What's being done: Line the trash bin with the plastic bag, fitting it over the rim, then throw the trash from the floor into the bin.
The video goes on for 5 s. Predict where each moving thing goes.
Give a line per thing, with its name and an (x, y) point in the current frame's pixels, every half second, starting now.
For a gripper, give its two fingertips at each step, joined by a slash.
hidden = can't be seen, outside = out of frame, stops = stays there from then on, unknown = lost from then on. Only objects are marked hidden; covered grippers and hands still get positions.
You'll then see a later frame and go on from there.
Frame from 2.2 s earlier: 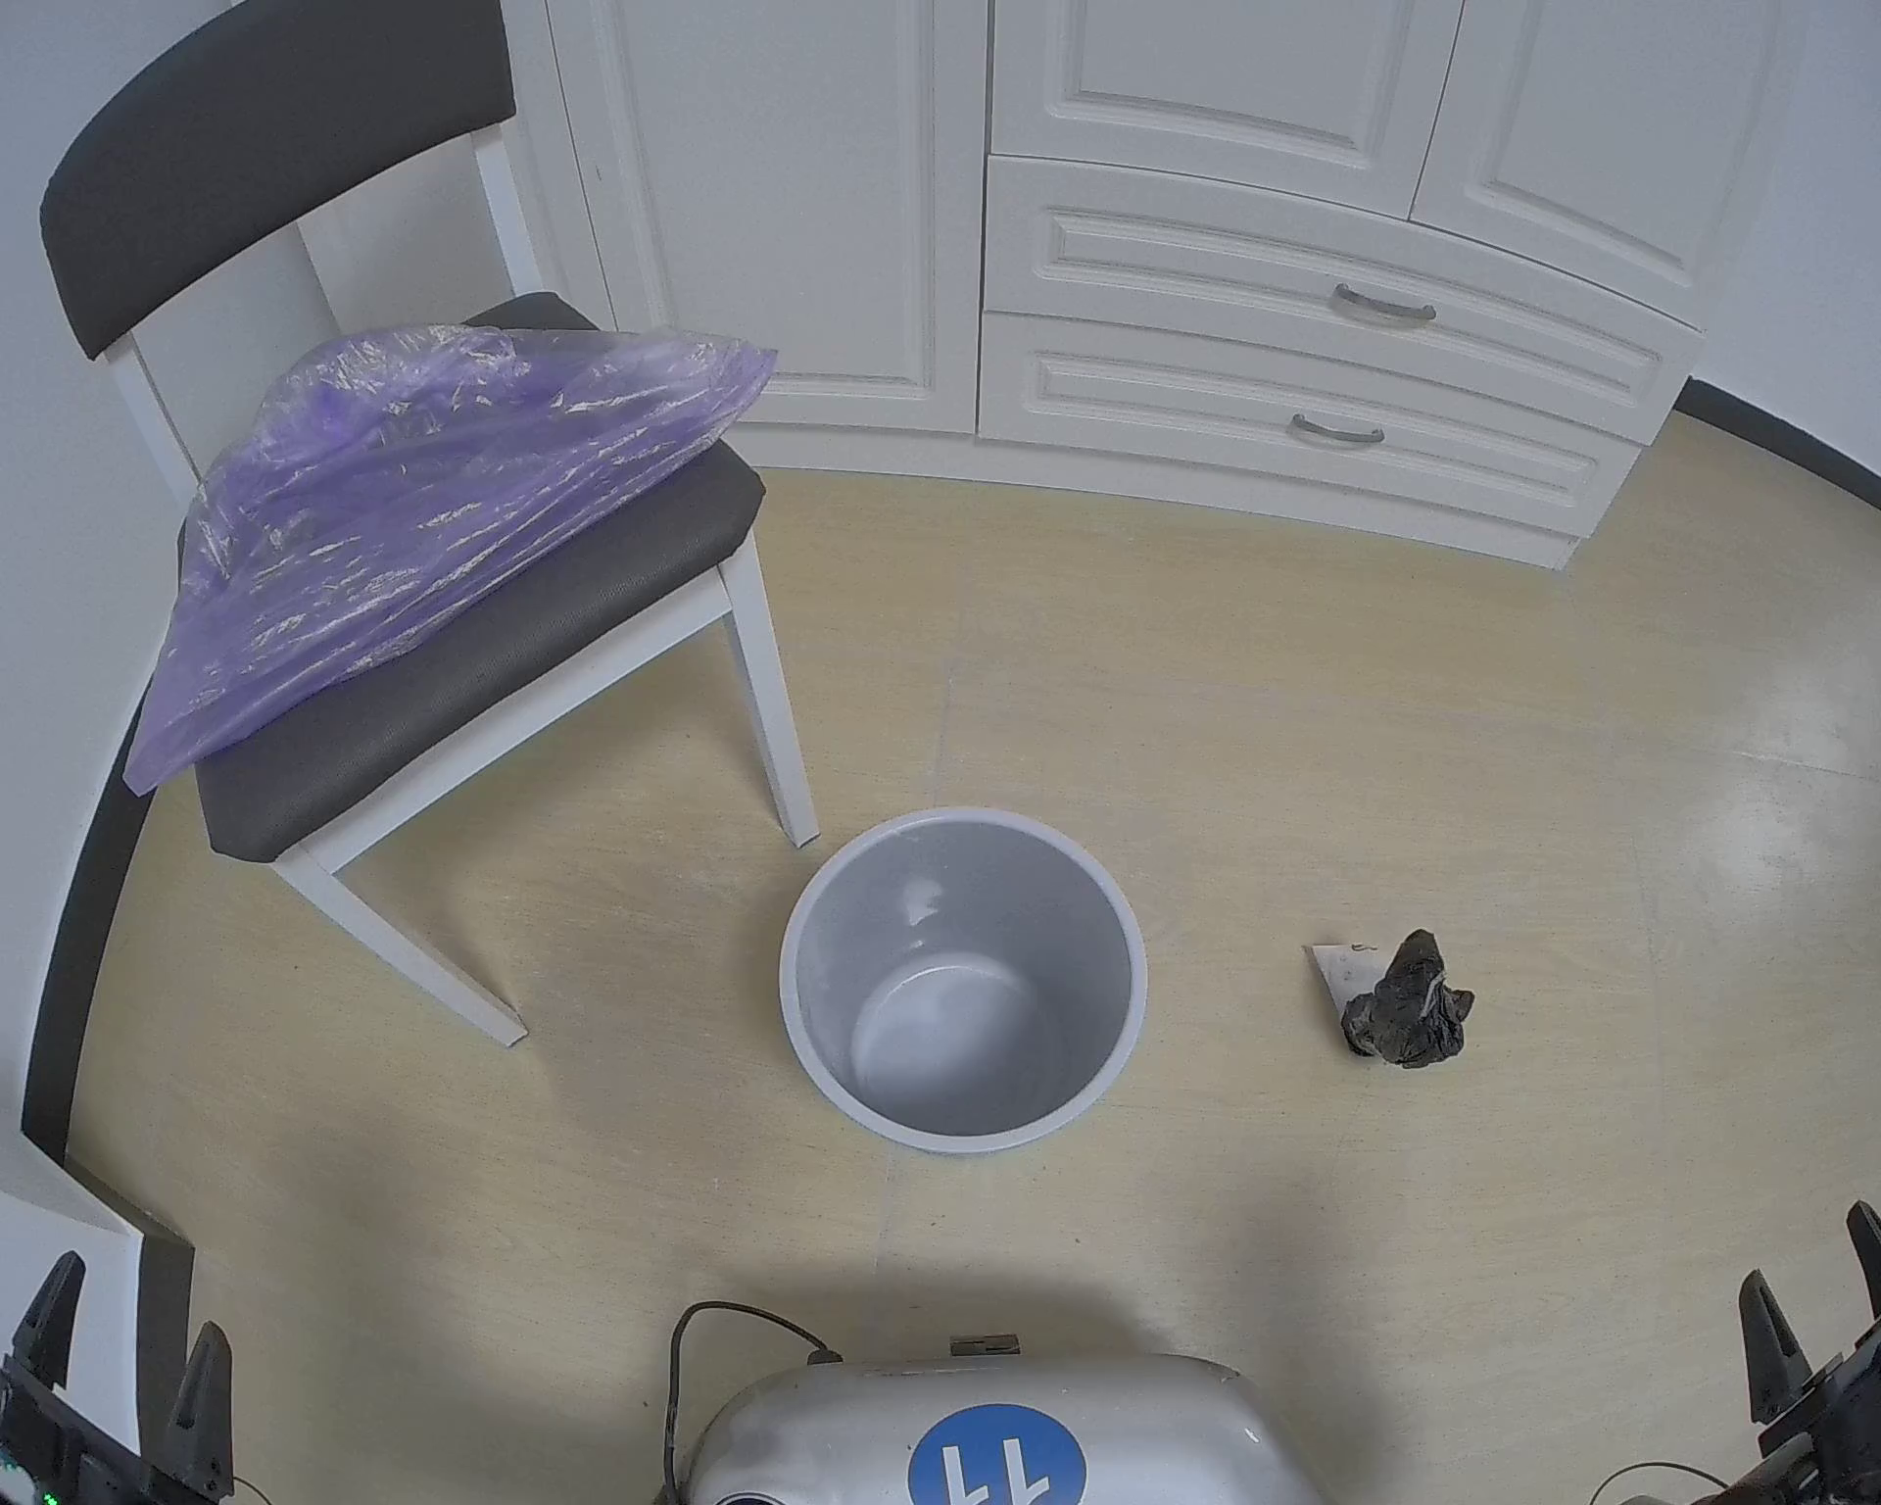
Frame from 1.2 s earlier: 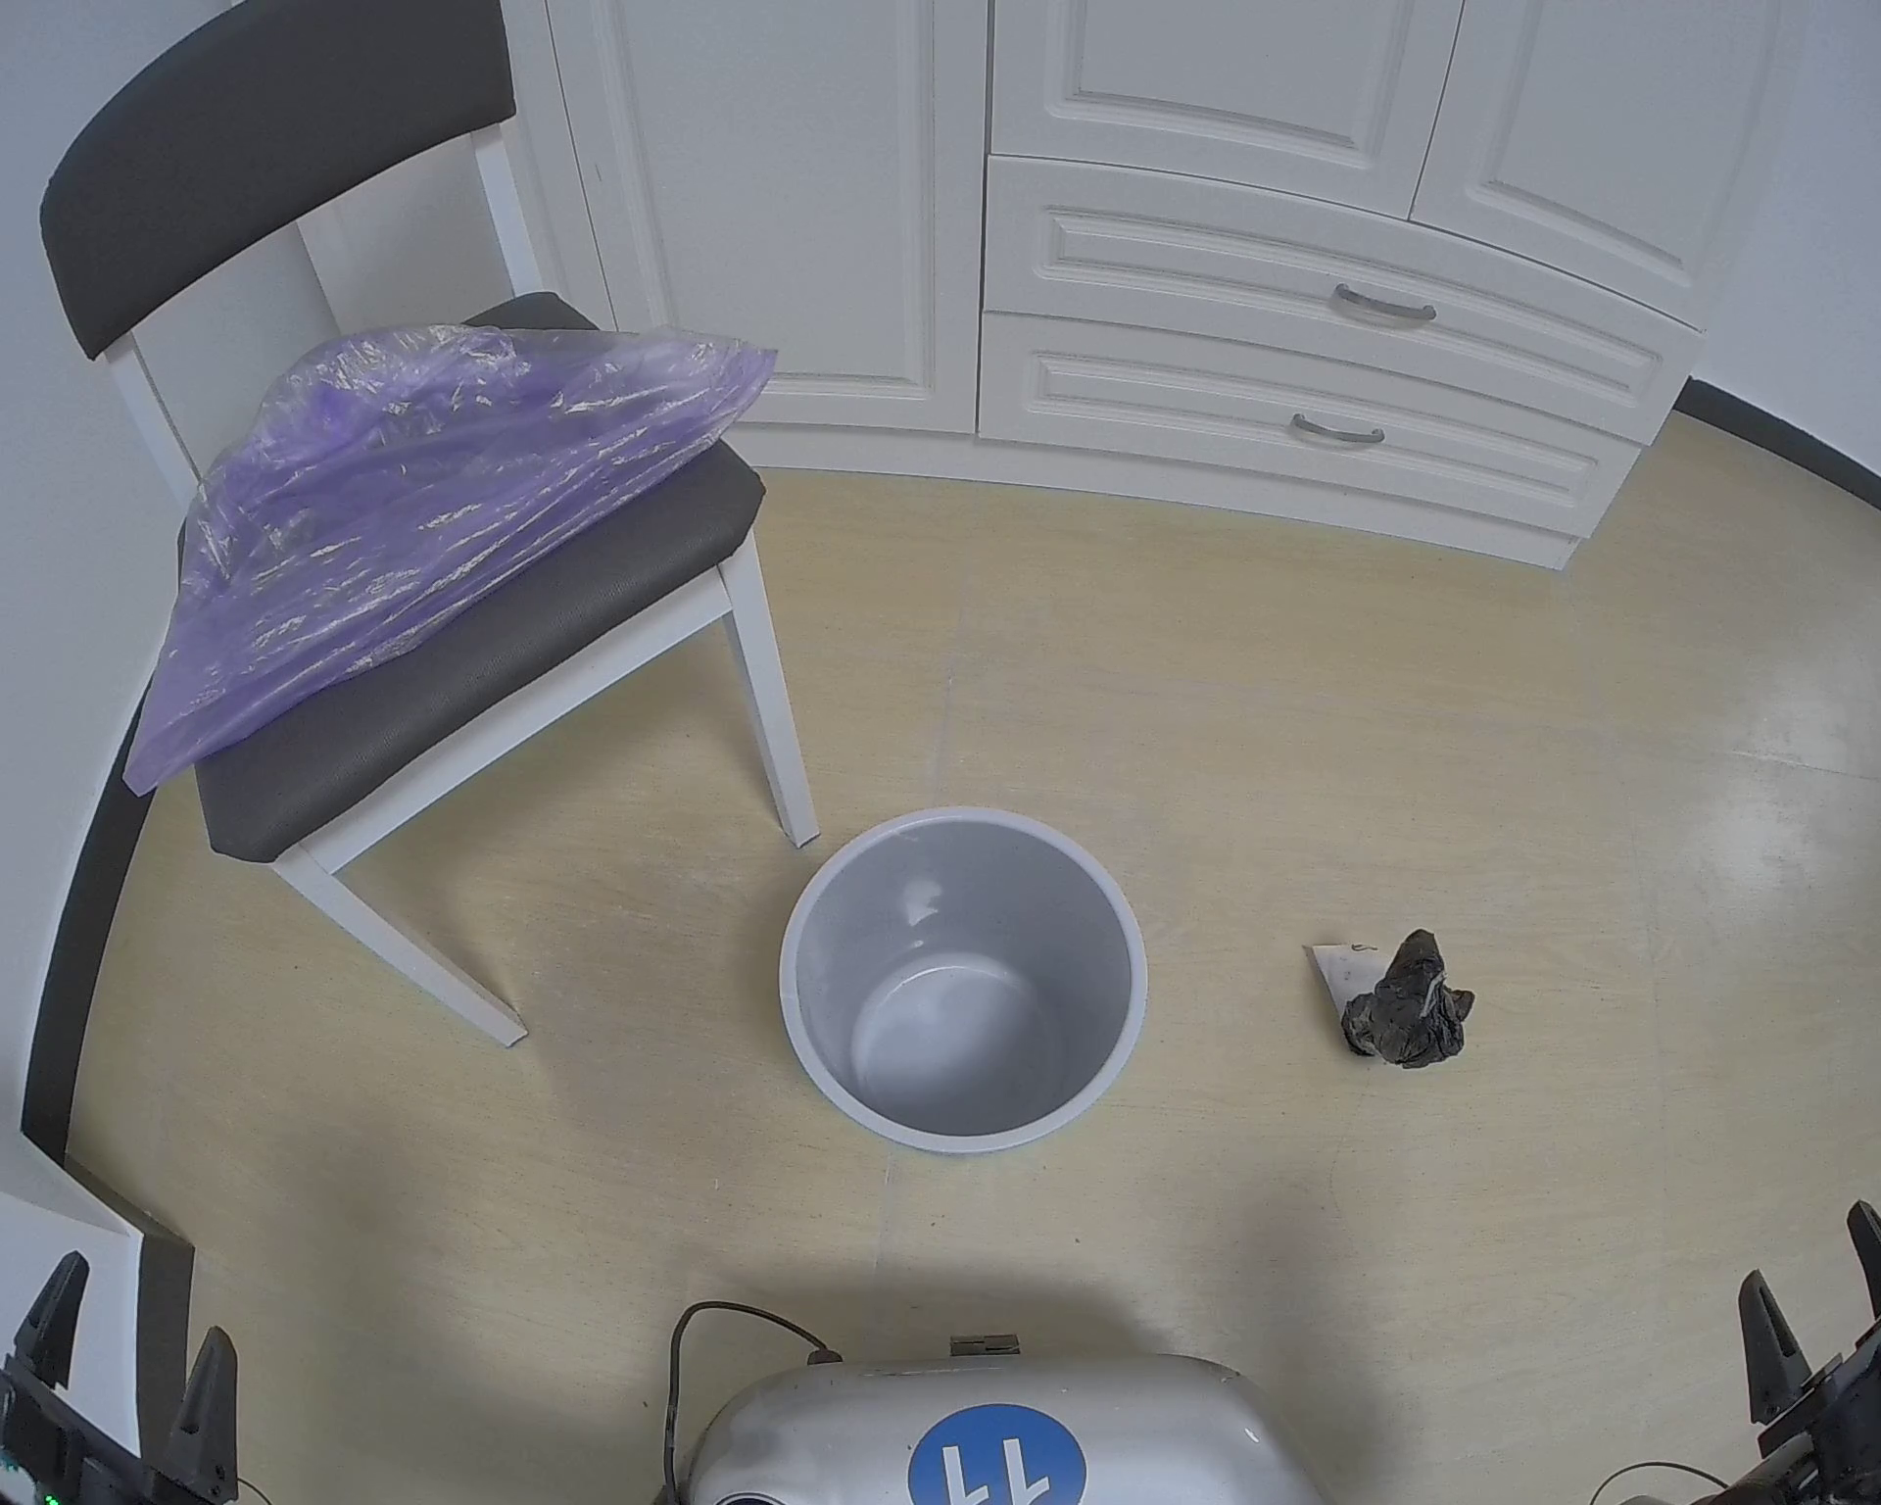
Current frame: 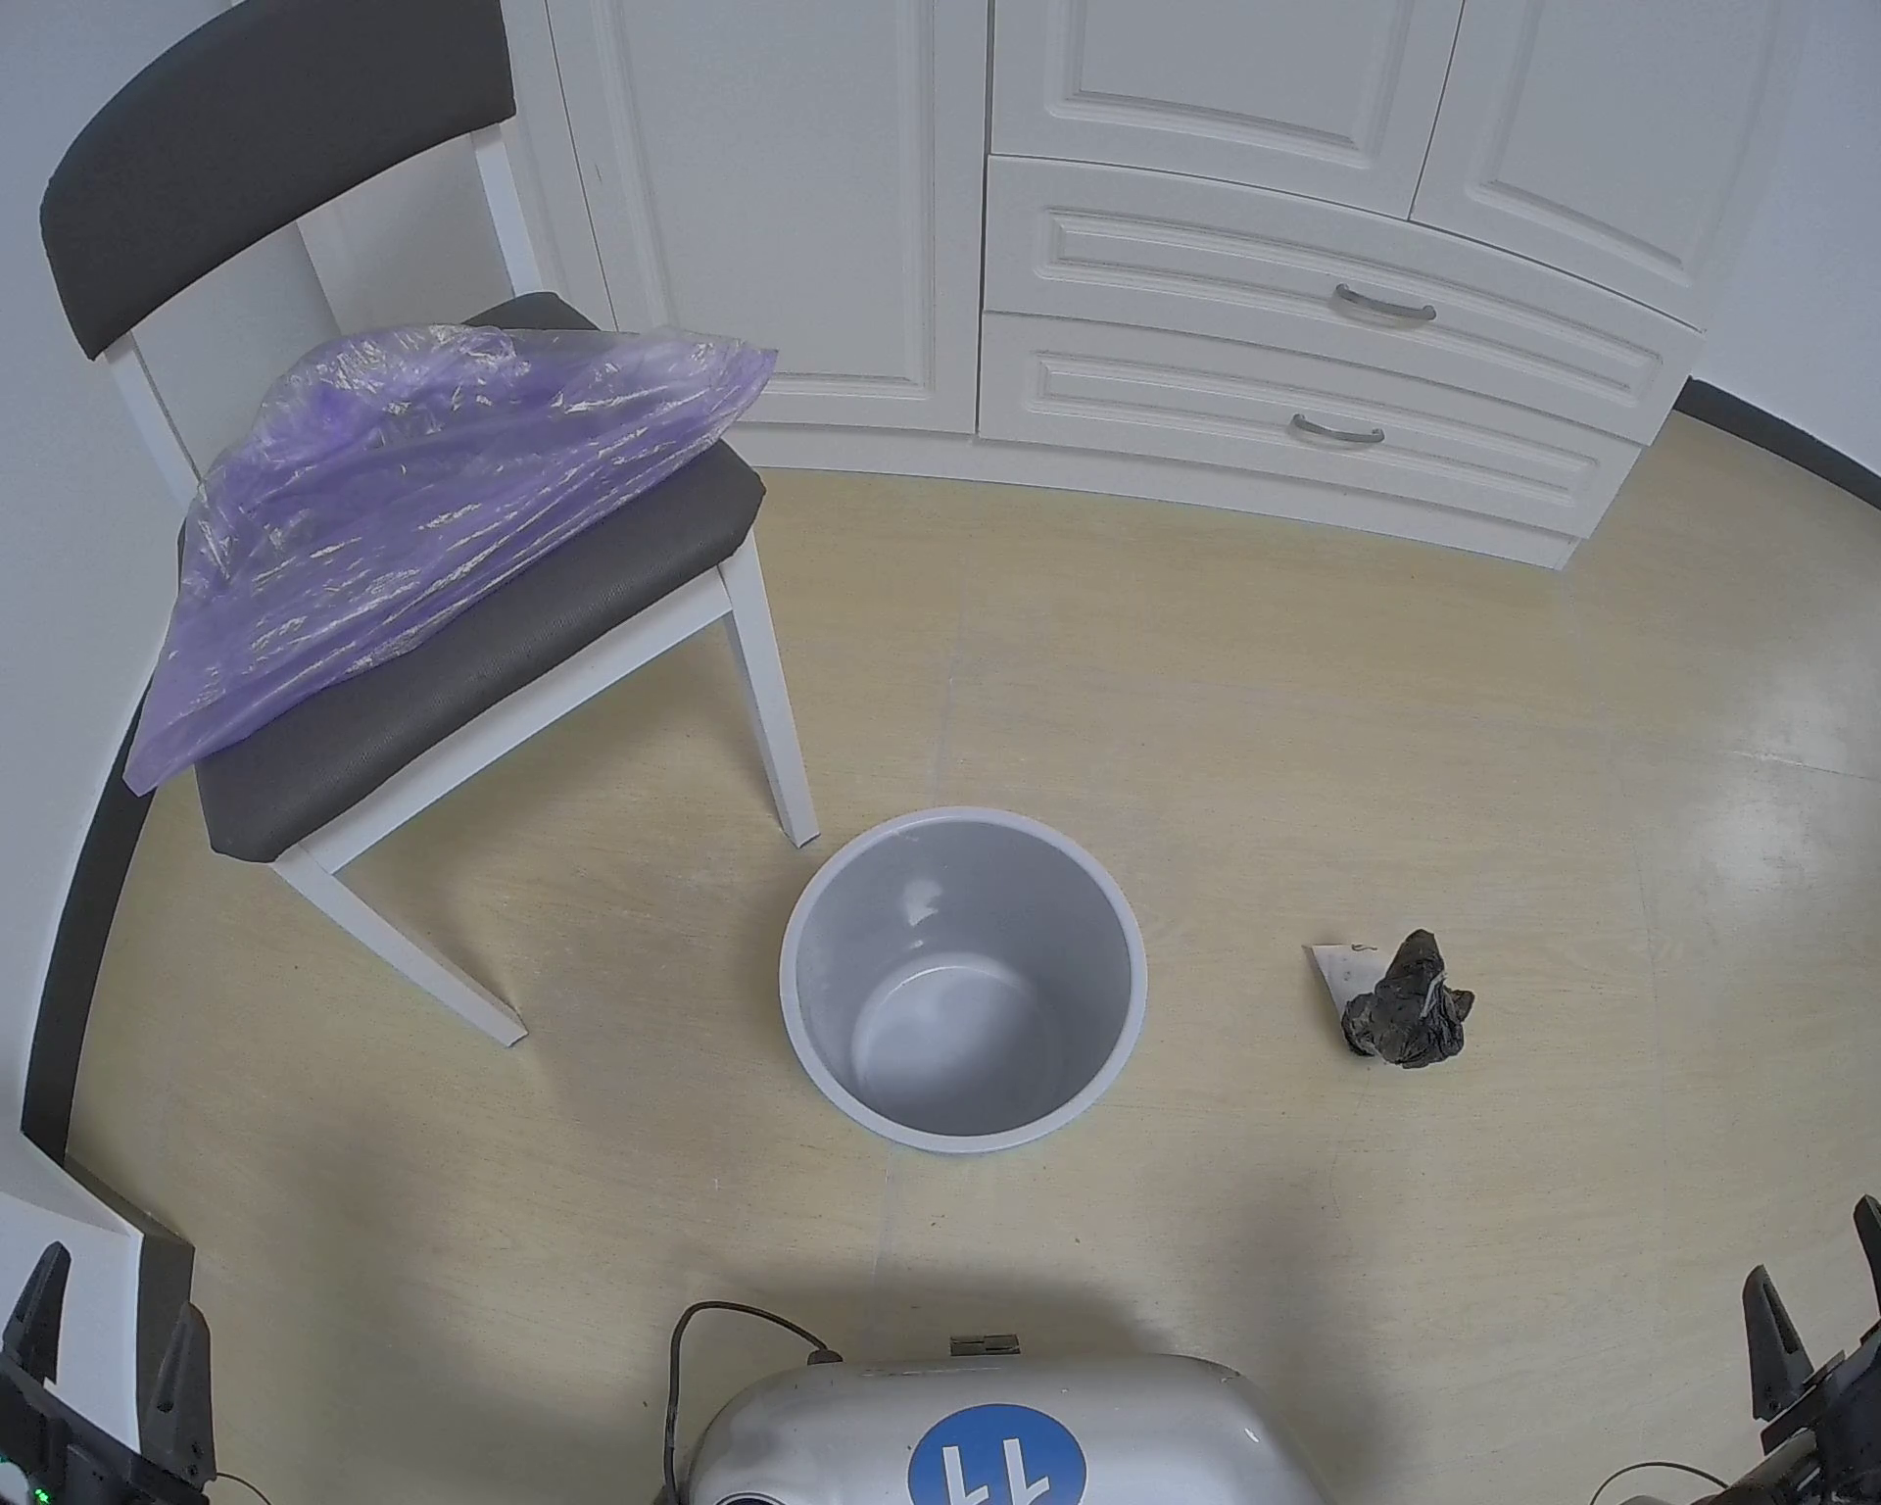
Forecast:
robot's left gripper: (65, 1252)/(191, 1307) (8, 1185)/(133, 1263) outside/(89, 1218) outside/(106, 1065) outside/(119, 925) outside/(122, 900) outside/(108, 843) (5, 830)/(108, 818) (24, 798)/(119, 764) (52, 801)/(142, 759) (63, 805)/(154, 764)
robot's right gripper: (1758, 1274)/(1859, 1208) (1783, 1252)/(1866, 1197) (1849, 1180)/outside outside (1797, 676)/(1868, 669) (1647, 690)/(1733, 667) (1447, 634)/(1582, 662) (1332, 673)/(1479, 721) (1342, 552)/(1483, 667) (1337, 542)/(1478, 659) (1337, 537)/(1478, 655)

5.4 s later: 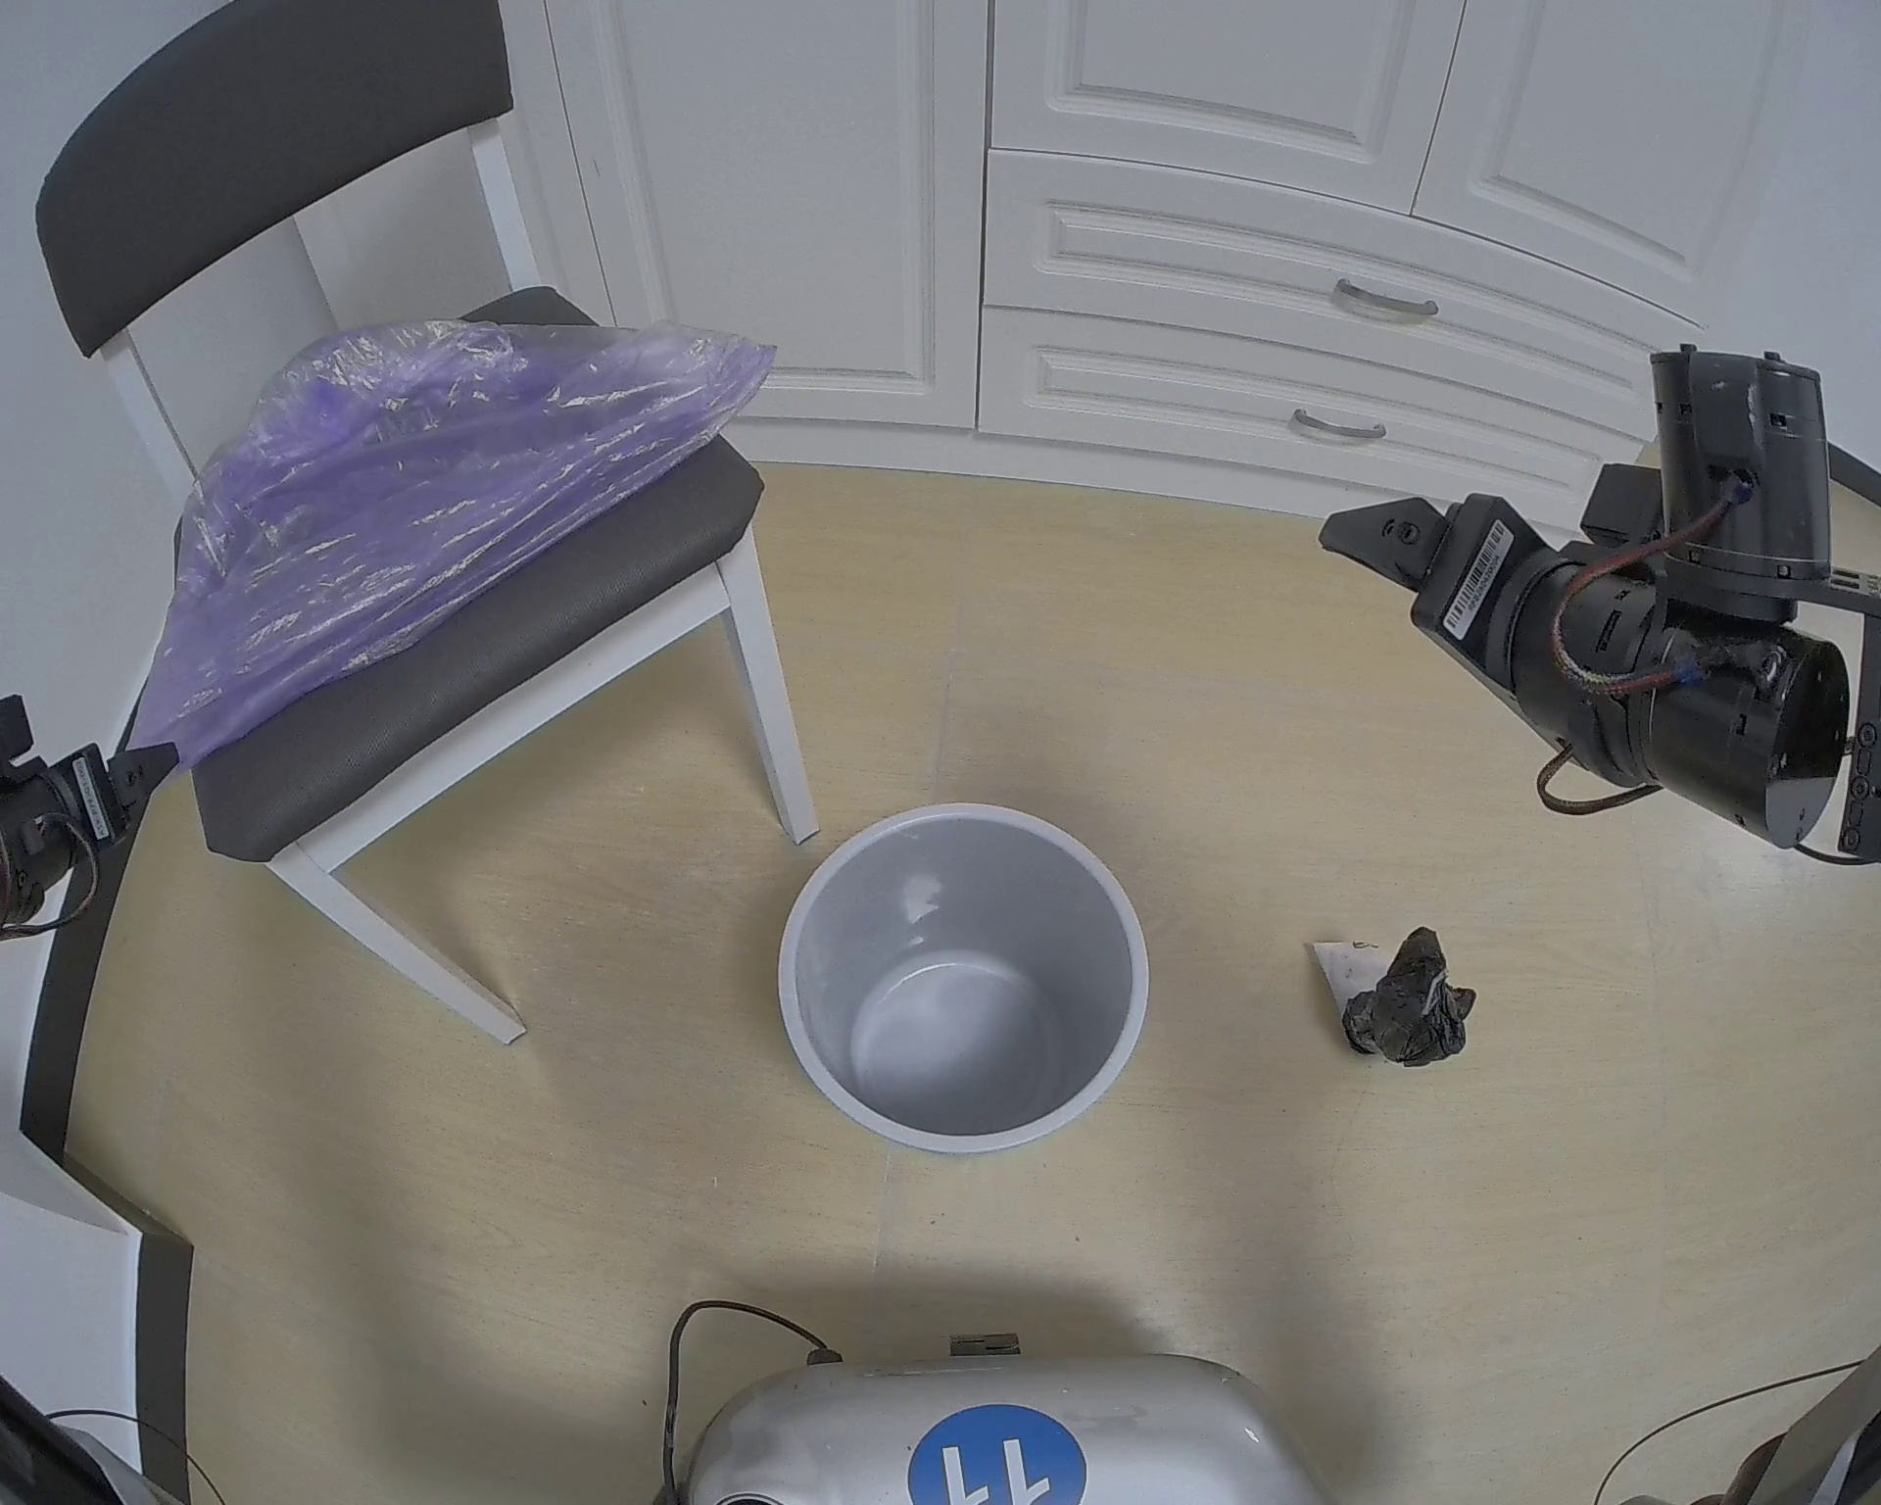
robot's left gripper: (77, 802)/(165, 755) (80, 767)/(159, 695) (100, 758)/(178, 683) (123, 754)/(197, 685) (94, 740)/(151, 678) (107, 755)/(151, 693) (112, 756)/(154, 695) (115, 742)/(153, 682) (116, 745)/(154, 685) (128, 712)/(130, 708) (129, 643)/(131, 640)
robot's right gripper: (1336, 539)/(1477, 656) (1337, 537)/(1478, 654) (1339, 536)/(1480, 653) (1340, 538)/(1481, 655) (1340, 540)/(1482, 656) (1338, 543)/(1480, 659) (1332, 556)/(1475, 669) (1324, 522)/(1465, 636) (1321, 531)/(1462, 644) (1301, 541)/(1448, 649) (1206, 460)/(1385, 553)

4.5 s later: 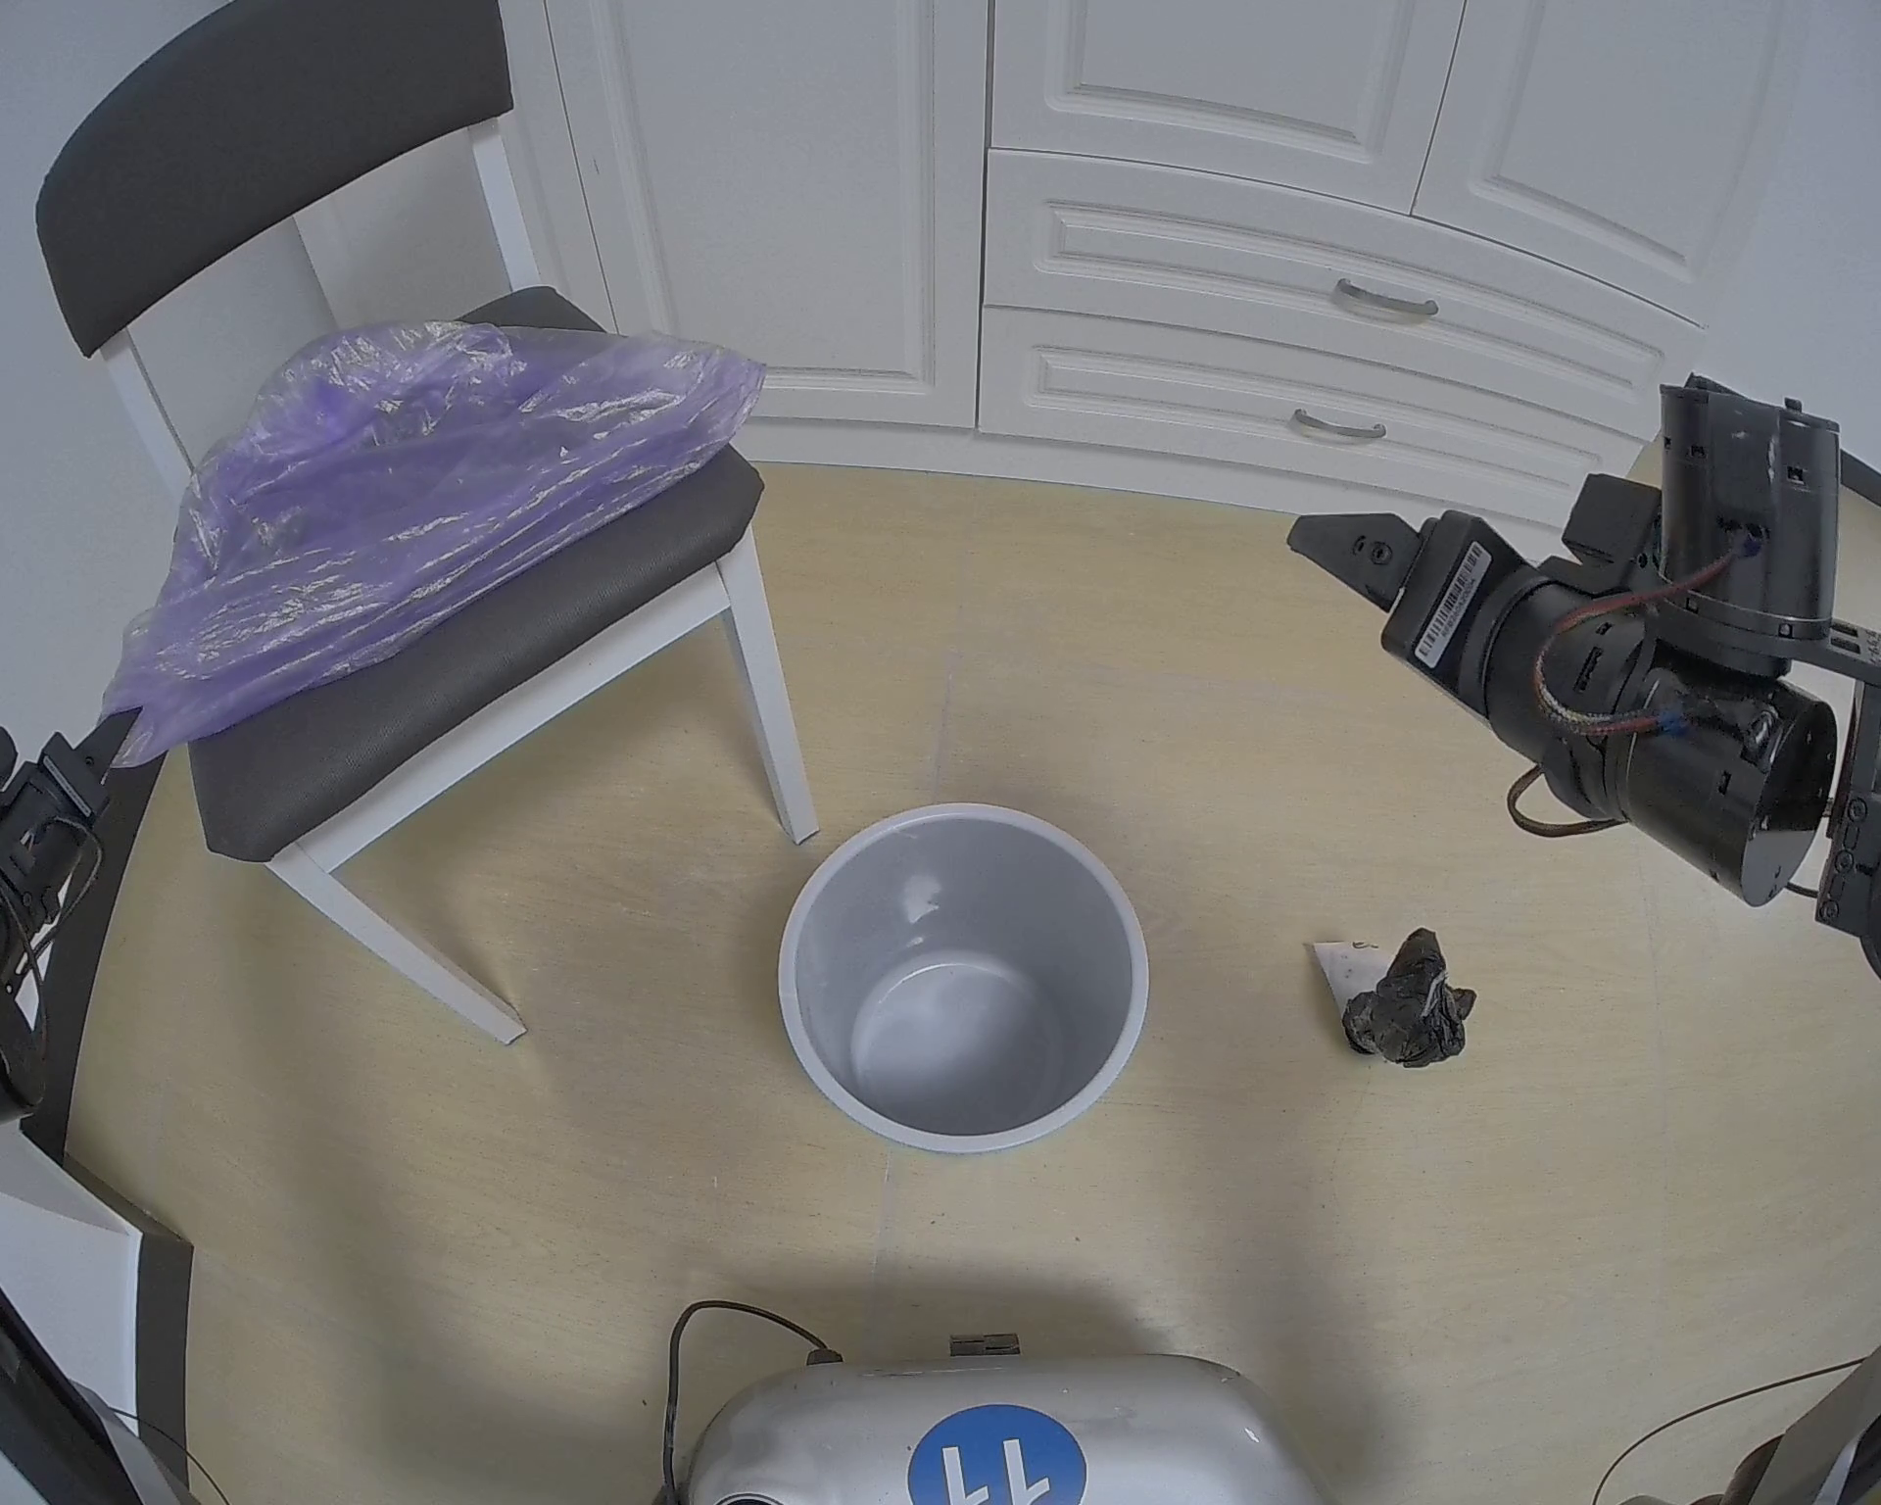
purple plastic bag: (409, 509) (423, 509) (458, 511) (510, 485) (554, 511) (592, 557) (619, 623) (661, 694) (644, 811) (626, 876) (632, 876)
robot's left gripper: (128, 712)/(130, 708) (129, 643)/(131, 640) (164, 607)/(169, 604) (329, 540)/(337, 539) (462, 530)/(471, 530) (469, 532)/(478, 534) (478, 553)/(487, 556) (467, 578)/(476, 583) (460, 607)/(468, 613) (449, 602)/(457, 608) (395, 649)/(402, 657)
robot's right gripper: (1301, 541)/(1448, 649) (1206, 460)/(1385, 553) (1293, 453)/(1472, 534) (1317, 460)/(1498, 537) (1286, 540)/(1481, 591) (1253, 632)/(1457, 648) (1192, 753)/(1400, 728) (1106, 861)/(1320, 809) (1086, 835)/(1301, 793) (965, 1043)/(1177, 955) (944, 1083)/(1161, 979)

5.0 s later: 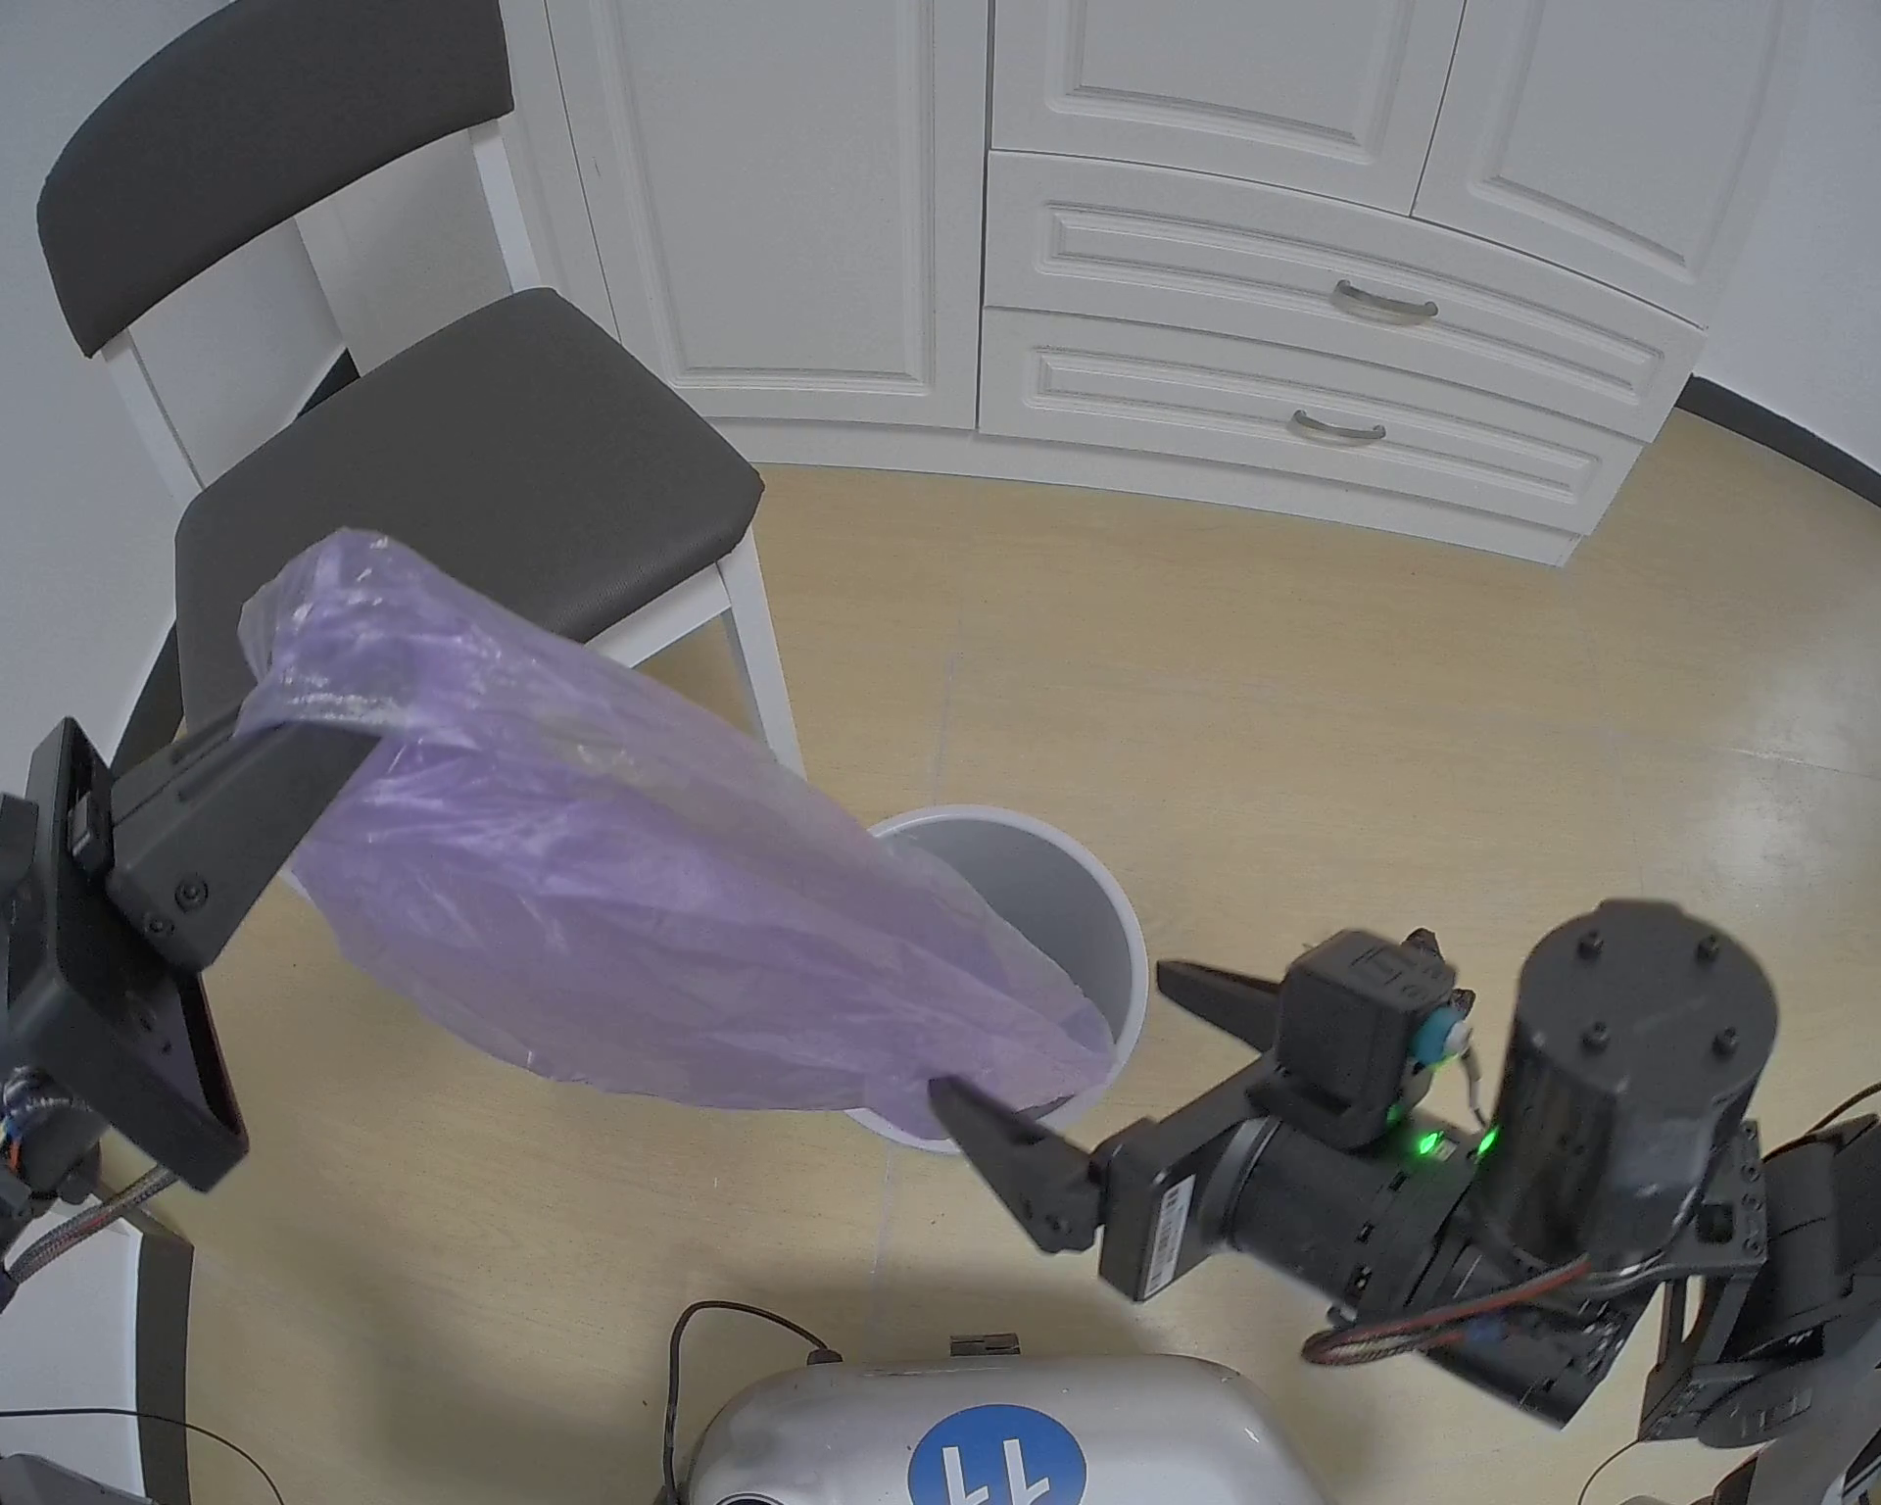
purple plastic bag: (632, 876) (611, 864) (597, 870) (582, 876) (530, 897) (453, 926) (464, 923) (476, 920) (488, 917) (497, 923) (470, 929)
robot's left gripper: (395, 649)/(402, 657) (298, 683)/(302, 693) (292, 653)/(296, 662) (333, 571)/(339, 575) (301, 565)/(305, 569) (189, 542)/(188, 547) (197, 547)/(197, 552) (214, 550)/(214, 555) (213, 554)/(214, 559) (228, 560)/(228, 565) (219, 543)/(220, 548)
robot's right gripper: (944, 1083)/(1161, 979) (1077, 903)/(1281, 837) (1152, 866)/(1349, 797) (1171, 1212)/(1352, 1005) (1056, 1091)/(1259, 951) (886, 1055)/(1098, 978) (850, 1178)/(1072, 1059) (910, 1303)/(1123, 1126) (841, 1191)/(1053, 1082) (768, 1198)/(985, 1101) (663, 1179)/(879, 1116)

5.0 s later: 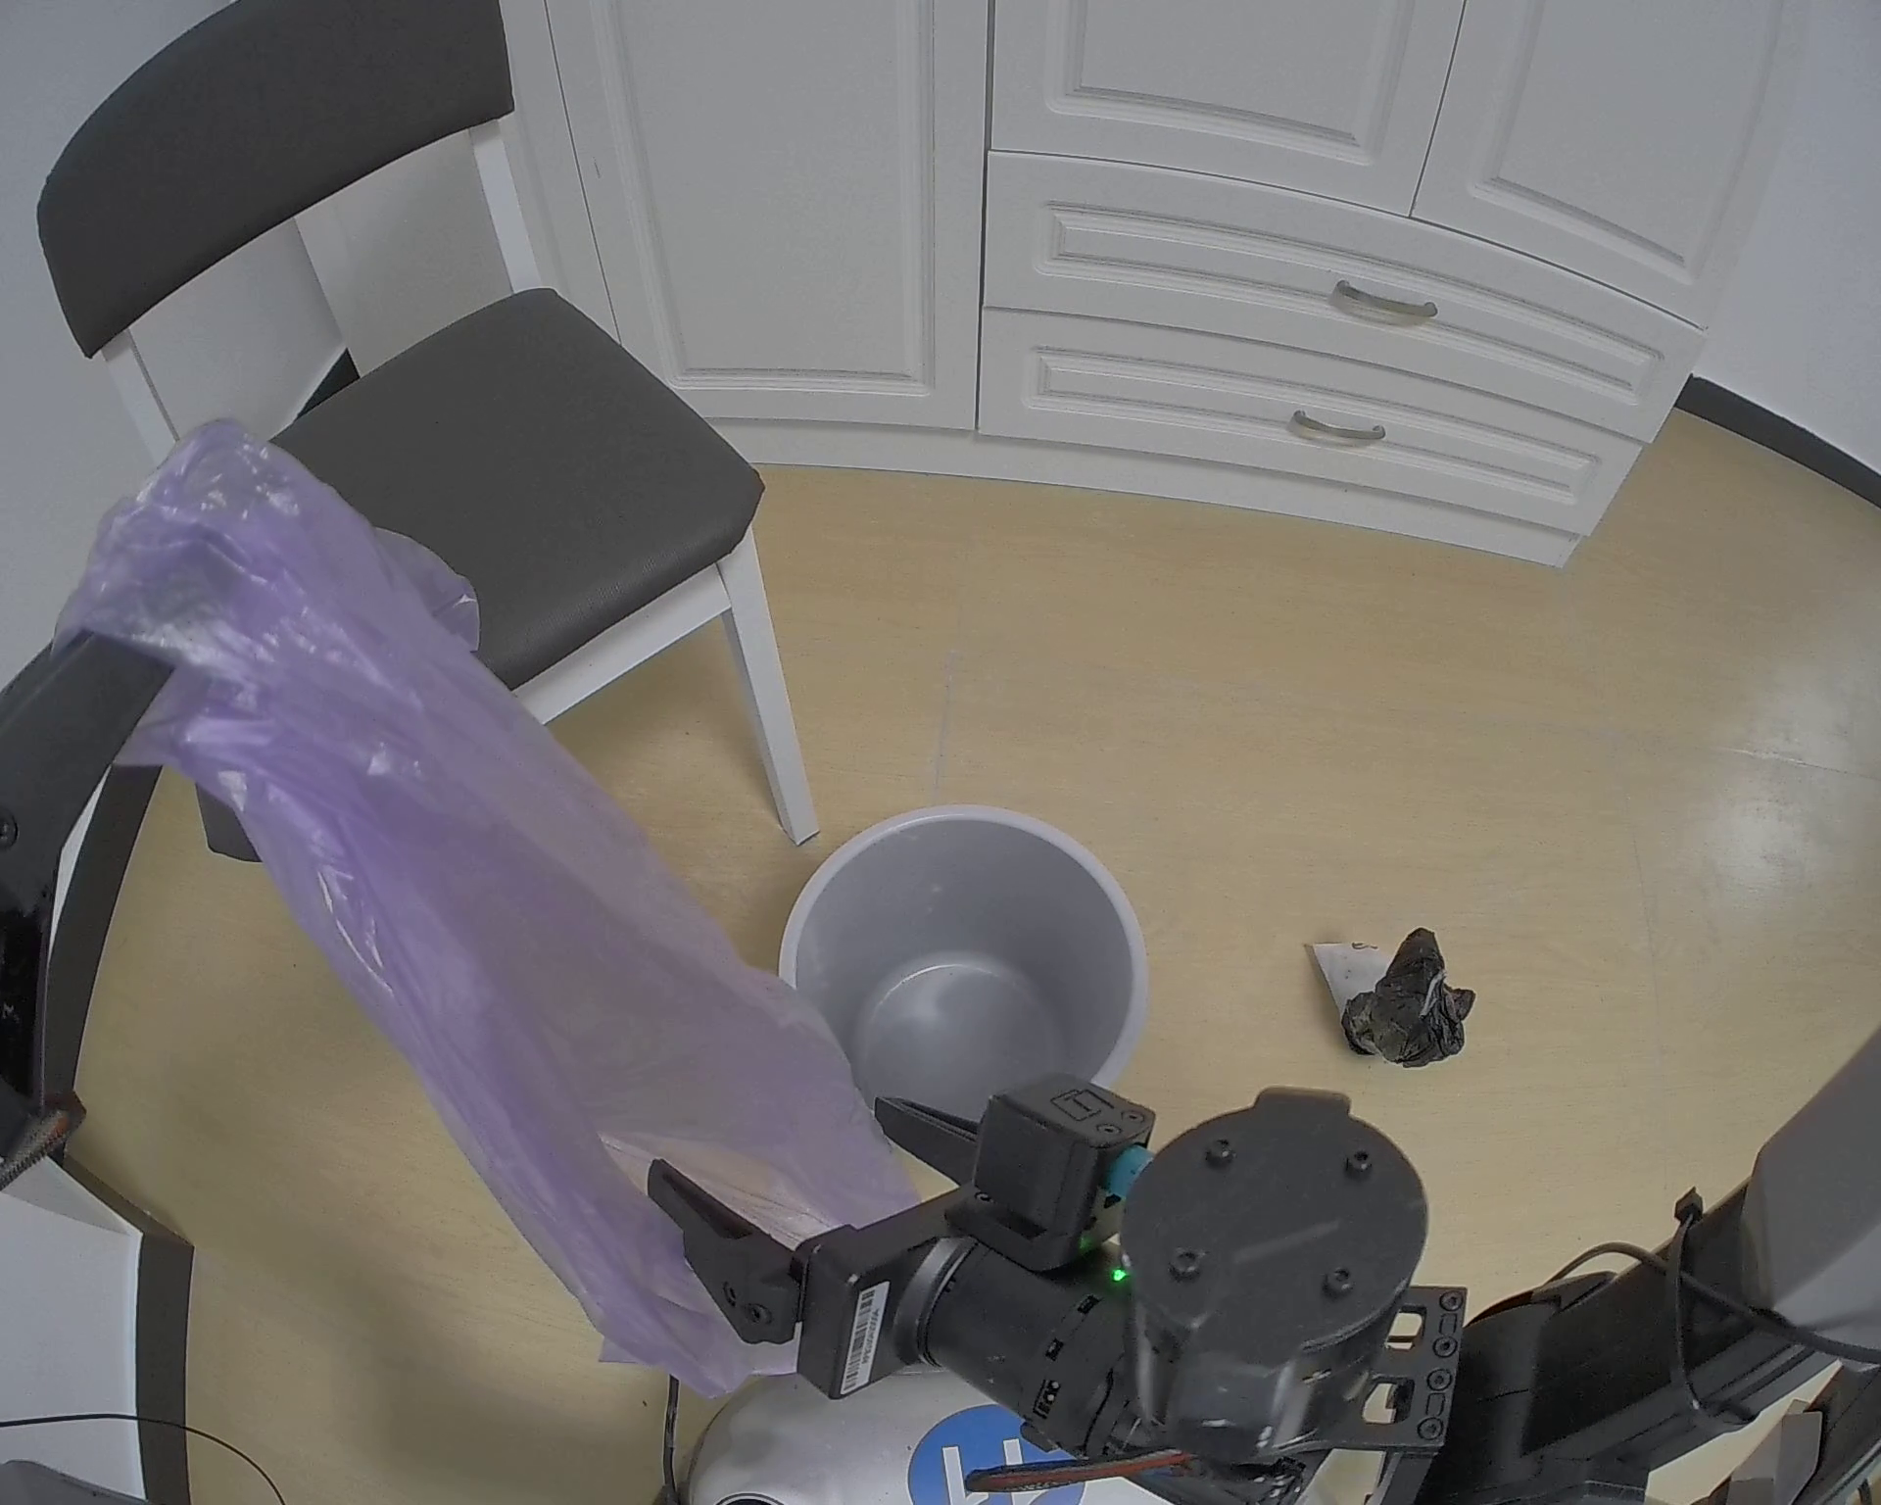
purple plastic bag: (470, 929) (441, 890) (411, 851) (383, 823) (373, 840) (371, 845) (368, 841) (387, 826) (503, 809) (755, 840) (935, 881)
robot's left gripper: (219, 543)/(220, 548) (152, 418)/(152, 418) (101, 336)/(100, 333) (94, 328)/(92, 324) (94, 330)/(92, 326) (93, 328)/(91, 324) (88, 325)/(86, 321) (86, 326)/(84, 323) (117, 368)/(116, 366) (358, 594)/(364, 597) (458, 717)/(467, 722)
robot's right gripper: (663, 1179)/(879, 1116) (667, 1161)/(878, 1106) (655, 1128)/(856, 1084) (656, 1136)/(844, 1097) (655, 1163)/(833, 1131) (662, 1194)/(833, 1160) (671, 1204)/(838, 1170) (680, 1195)/(839, 1166) (856, 1054)/(865, 1052) (1163, 822)/(1173, 821) (1429, 676)/(1438, 676)

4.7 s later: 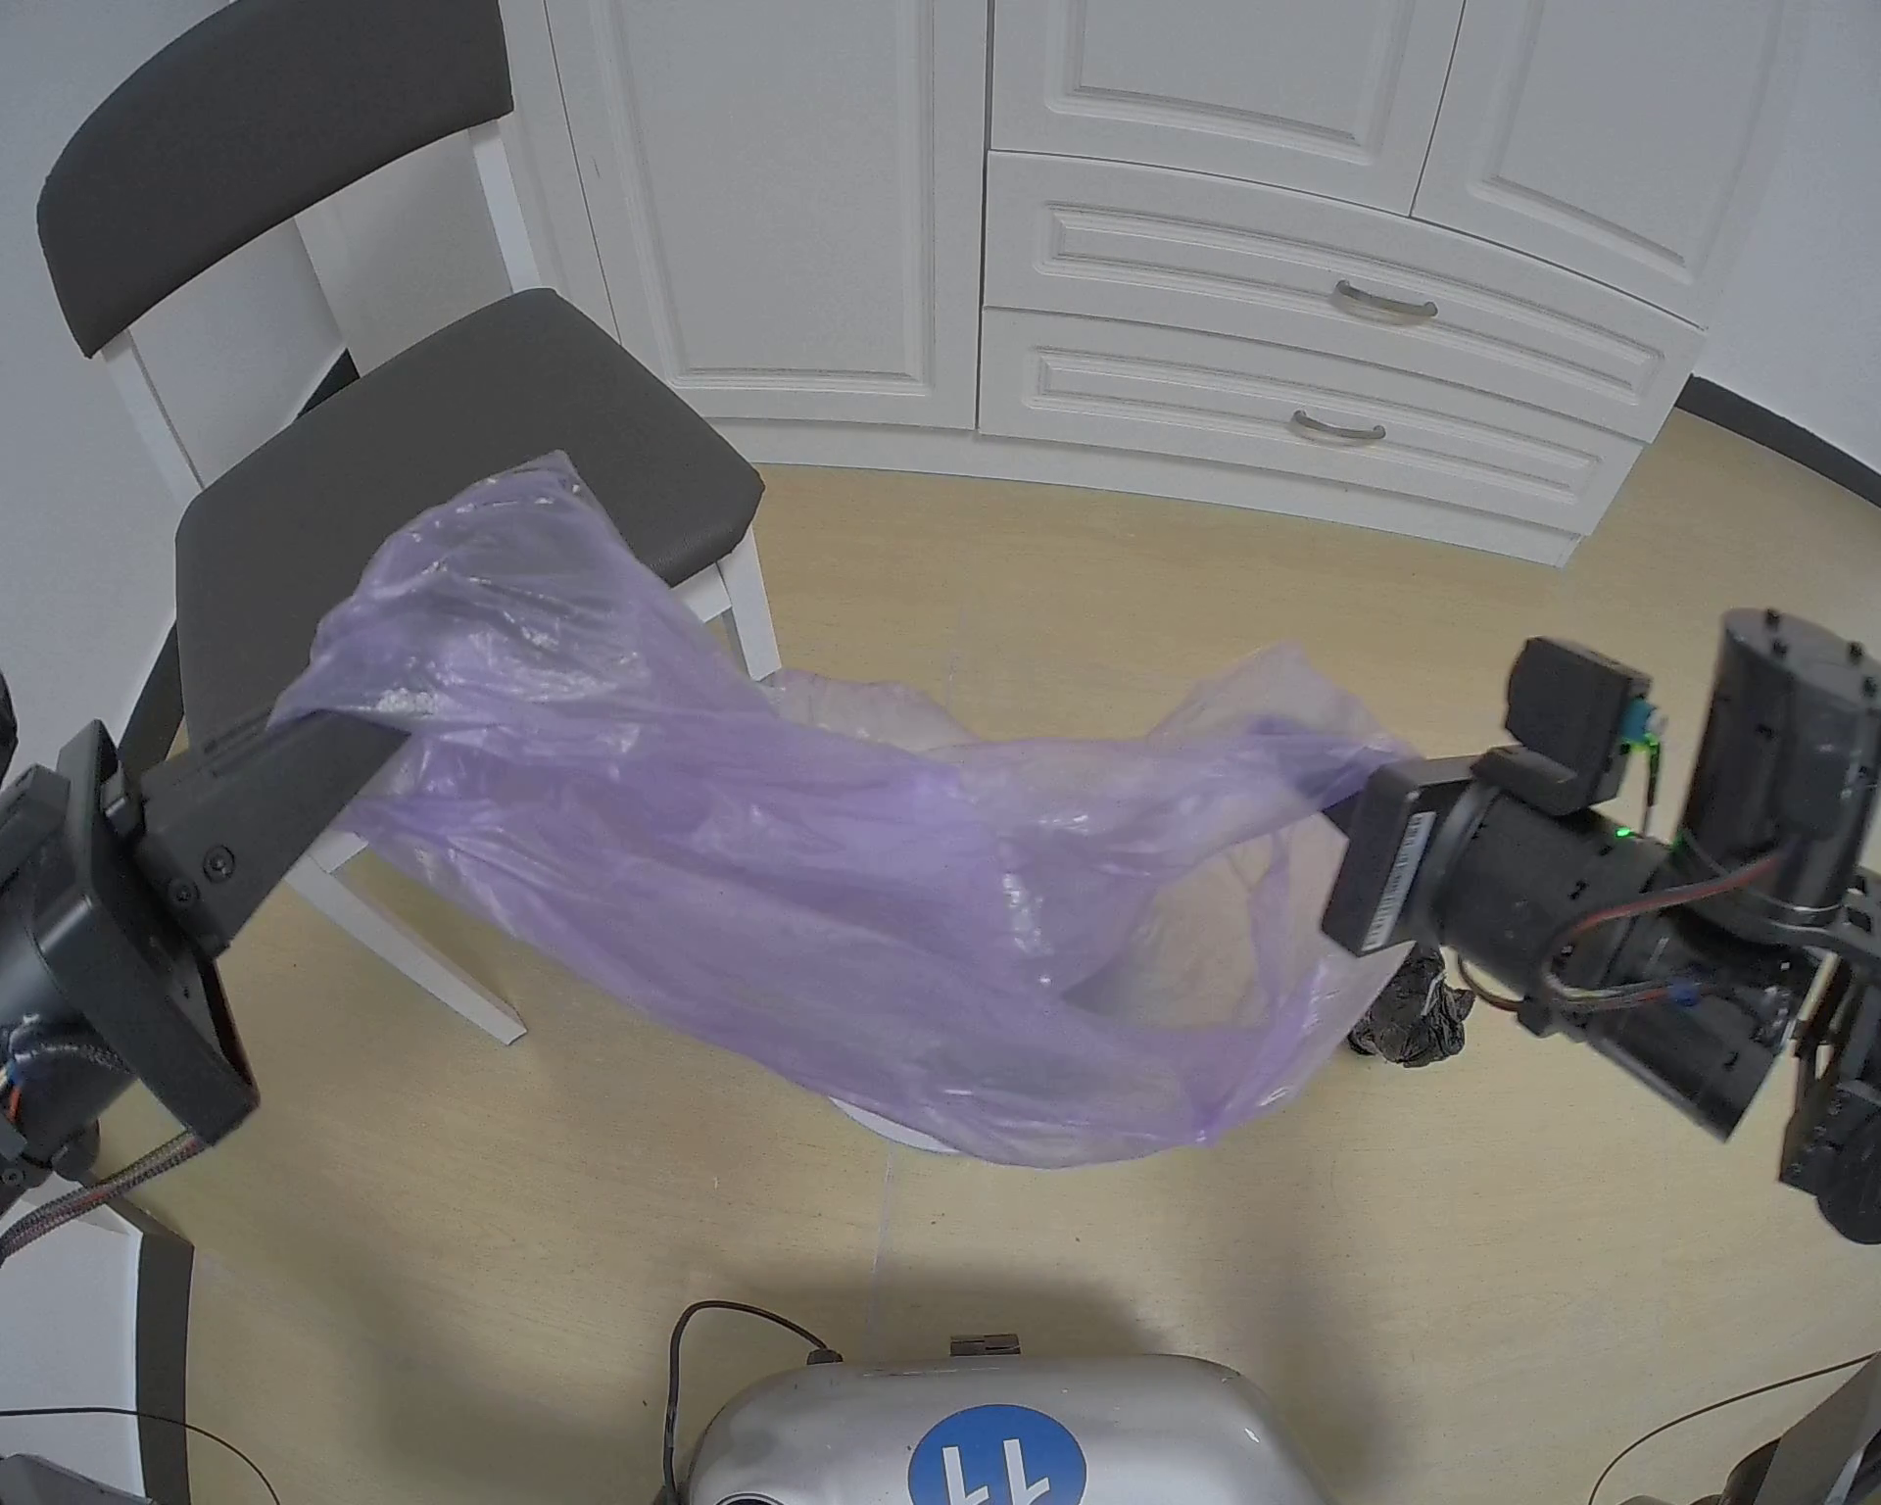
purple plastic bag: (855, 852) (988, 901) (1120, 949) (1097, 979) (1035, 1005) (985, 967) (970, 938) (999, 961) (991, 1008) (991, 992) (991, 982)
robot's left gripper: (419, 663)/(427, 667) (522, 770)/(531, 776) (599, 878)/(611, 886) (569, 898)/(581, 905) (471, 827)/(482, 832) (402, 784)/(413, 788) (382, 770)/(392, 774) (408, 799)/(417, 805) (379, 825)/(387, 831) (369, 819)/(376, 825) (352, 813)/(359, 818)
robot's right gripper: (1270, 739)/(1279, 738) (1460, 684)/(1468, 682) (1496, 752)/(1505, 748) (1485, 868)/(1495, 859) (1507, 926)/(1516, 917) (1535, 950)/(1543, 941) (1549, 946)/(1557, 938) (1562, 955)/(1570, 946) (1570, 992)/(1577, 982) (1586, 980)/(1593, 970) (1598, 965)/(1605, 955)

